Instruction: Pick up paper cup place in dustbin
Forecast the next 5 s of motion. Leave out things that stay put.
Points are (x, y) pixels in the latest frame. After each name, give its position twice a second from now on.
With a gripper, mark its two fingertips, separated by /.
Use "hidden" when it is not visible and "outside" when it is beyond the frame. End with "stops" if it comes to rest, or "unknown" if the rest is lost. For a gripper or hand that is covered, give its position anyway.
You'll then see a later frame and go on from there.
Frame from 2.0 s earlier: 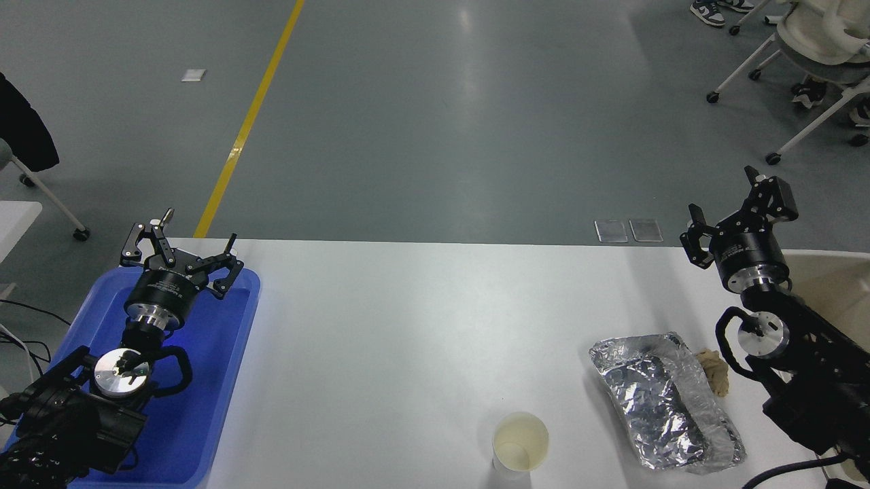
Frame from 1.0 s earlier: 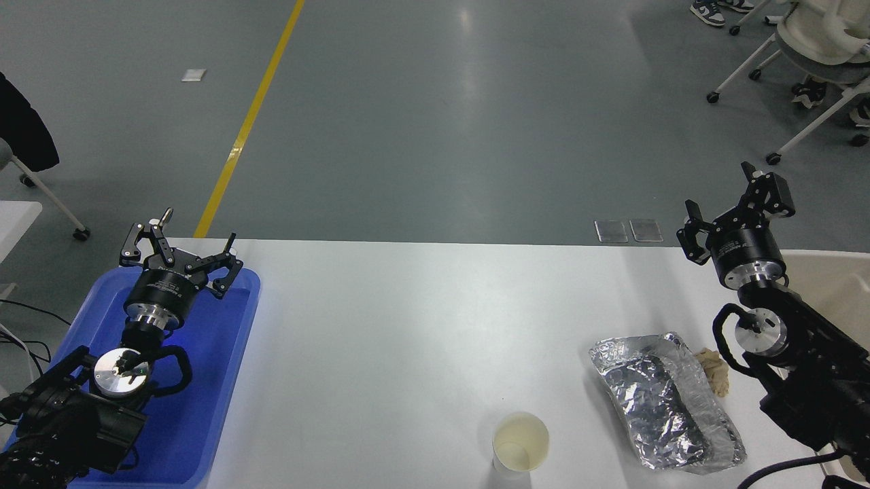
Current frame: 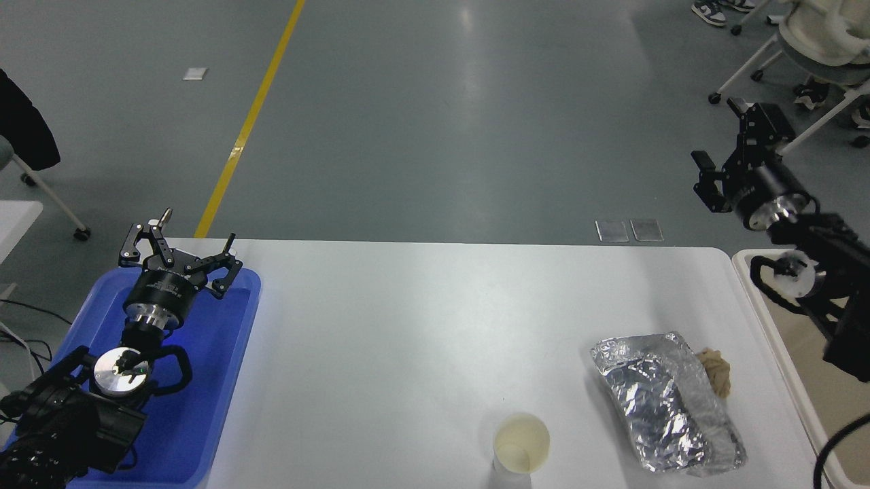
white paper cup: (519, 446) (519, 446) (519, 446) (519, 446) (519, 446) (519, 446) (519, 446) (519, 446) (519, 446) (518, 435) (514, 376)
robot's right gripper: (730, 105)/(695, 153) (707, 89)/(718, 138) (732, 120)/(784, 153) (686, 141)/(754, 160) (598, 200)/(668, 203) (564, 315)/(631, 308) (541, 385)/(603, 377) (526, 426)/(585, 418) (521, 440)/(562, 436) (542, 440)/(542, 440) (535, 390)/(535, 390)

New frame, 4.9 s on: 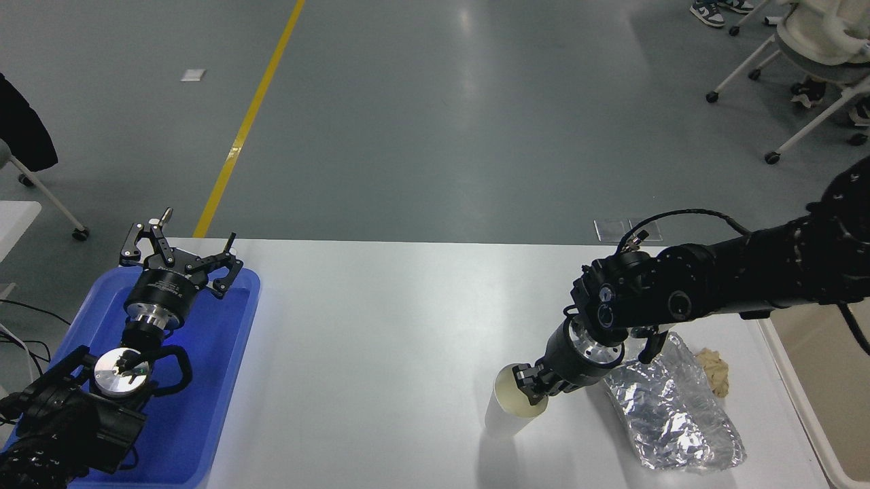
white paper cup: (515, 399) (511, 284) (535, 162) (665, 66) (819, 94) hidden hidden hidden (865, 361) hidden hidden
robot's right gripper: (537, 406)/(537, 406) (532, 298)/(532, 298) (549, 179)/(549, 179) (667, 75)/(667, 75) (833, 103)/(833, 103) outside outside outside outside outside outside

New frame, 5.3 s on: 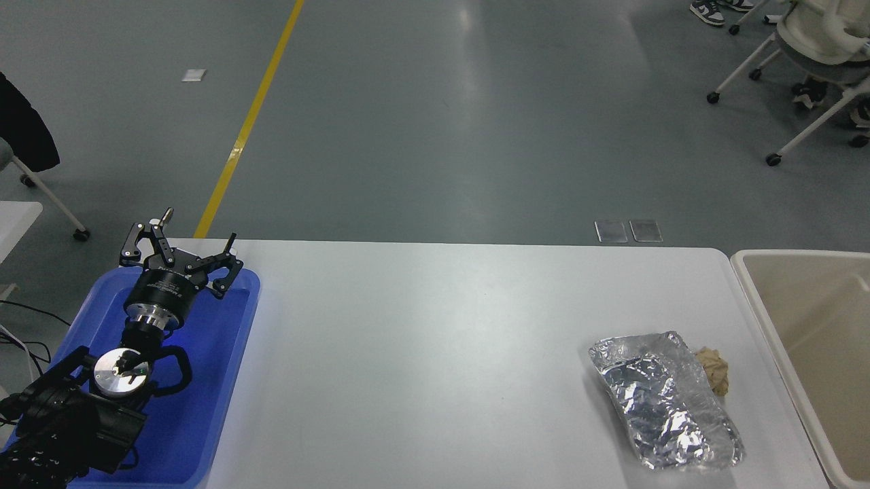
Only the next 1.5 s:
robot's right gripper: outside (826, 201)/(869, 242) (714, 148)/(762, 177) (631, 150)/(686, 170)

